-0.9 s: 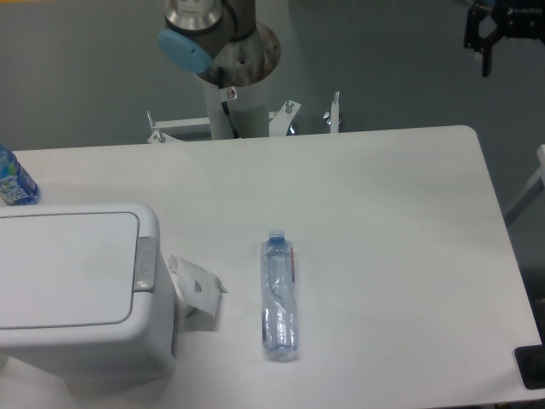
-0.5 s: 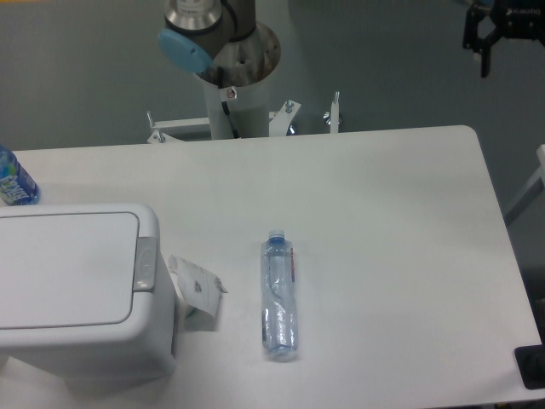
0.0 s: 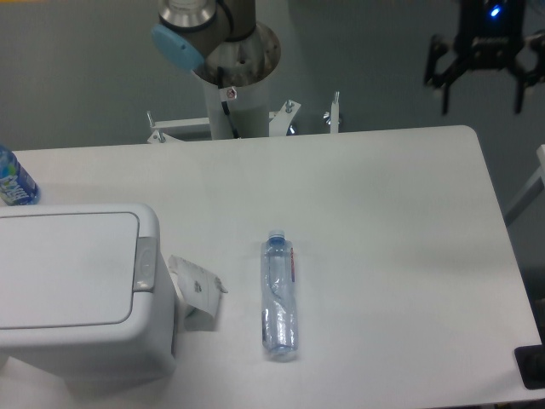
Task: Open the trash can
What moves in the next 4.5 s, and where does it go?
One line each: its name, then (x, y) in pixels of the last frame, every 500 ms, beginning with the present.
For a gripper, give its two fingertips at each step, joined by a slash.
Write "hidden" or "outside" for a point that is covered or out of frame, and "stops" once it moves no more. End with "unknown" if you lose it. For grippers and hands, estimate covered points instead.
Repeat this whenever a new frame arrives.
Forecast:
white trash can lid: (66, 270) (66, 270) (66, 270) (66, 270) (66, 270) (66, 270) (66, 270) (66, 270) (38, 264) (10, 257)
gripper: (523, 103)/(454, 104) (407, 185)/(340, 188) (323, 247)/(255, 252) (256, 256)/(188, 260) (228, 261)/(160, 263) (217, 262)/(150, 263) (217, 262)/(150, 263) (218, 265)/(151, 266) (218, 268)/(152, 269) (250, 262)/(181, 265)

